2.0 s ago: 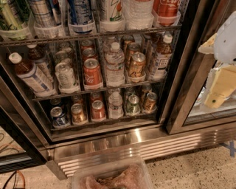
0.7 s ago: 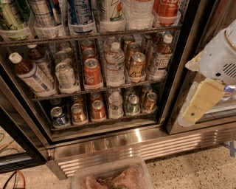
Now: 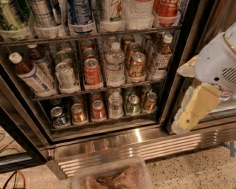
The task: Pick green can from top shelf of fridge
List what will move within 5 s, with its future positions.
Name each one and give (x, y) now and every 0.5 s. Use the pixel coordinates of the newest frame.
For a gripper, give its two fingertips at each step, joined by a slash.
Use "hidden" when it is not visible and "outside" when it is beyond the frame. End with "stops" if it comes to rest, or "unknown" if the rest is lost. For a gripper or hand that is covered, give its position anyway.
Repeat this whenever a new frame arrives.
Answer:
robot gripper with yellow fingers: (176, 131)/(178, 71) (160, 131)/(170, 72) (128, 119)/(145, 68) (103, 108)/(125, 64) (91, 112)/(115, 69) (77, 115)/(102, 74) (58, 119)/(84, 79) (51, 119)/(81, 78) (27, 119)/(68, 76) (11, 118)/(61, 74) (10, 117)/(66, 71)

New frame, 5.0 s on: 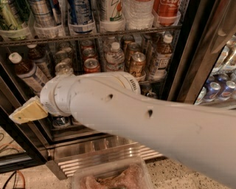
robot gripper with yellow fingers: (10, 117)/(66, 71) (27, 106)/(87, 67) (27, 102)/(91, 66) (22, 94)/(83, 60) (14, 72)/(67, 45) (9, 59)/(51, 40) (3, 58)/(42, 36) (0, 55)/(29, 30) (0, 50)/(27, 24) (0, 45)/(24, 17) (0, 40)/(24, 13)

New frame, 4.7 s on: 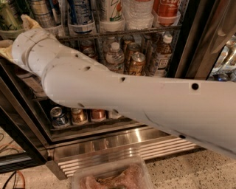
robot gripper with yellow fingers: (0, 43)/(24, 15) (0, 39)/(25, 13) (0, 37)/(19, 13) (0, 33)/(17, 10) (0, 32)/(17, 10) (0, 31)/(20, 11) (0, 30)/(25, 13) (0, 30)/(28, 15) stops

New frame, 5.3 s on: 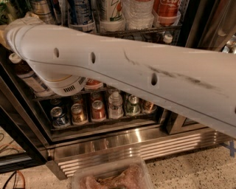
robot gripper with yellow fingers: (0, 28)/(28, 13) (0, 24)/(25, 8) (0, 20)/(22, 4) (0, 19)/(20, 3) (0, 23)/(22, 7) (0, 25)/(24, 9) (0, 24)/(25, 7) (0, 24)/(25, 7) (0, 24)/(25, 7) (0, 24)/(25, 7) (0, 22)/(25, 6)

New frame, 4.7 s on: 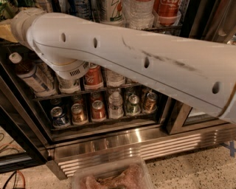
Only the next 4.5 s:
green soda can: (10, 15) (9, 13) (9, 11) (9, 10) (9, 8) (12, 10) (25, 23) (37, 35) (59, 42) (81, 48)
robot gripper with yellow fingers: (0, 24)/(25, 7) (0, 20)/(24, 5) (0, 18)/(24, 4) (0, 16)/(23, 3) (0, 13)/(22, 2) (0, 15)/(25, 5) (8, 29)/(38, 22) (16, 42)/(50, 38) (36, 44)/(72, 46) (56, 47)/(95, 53)

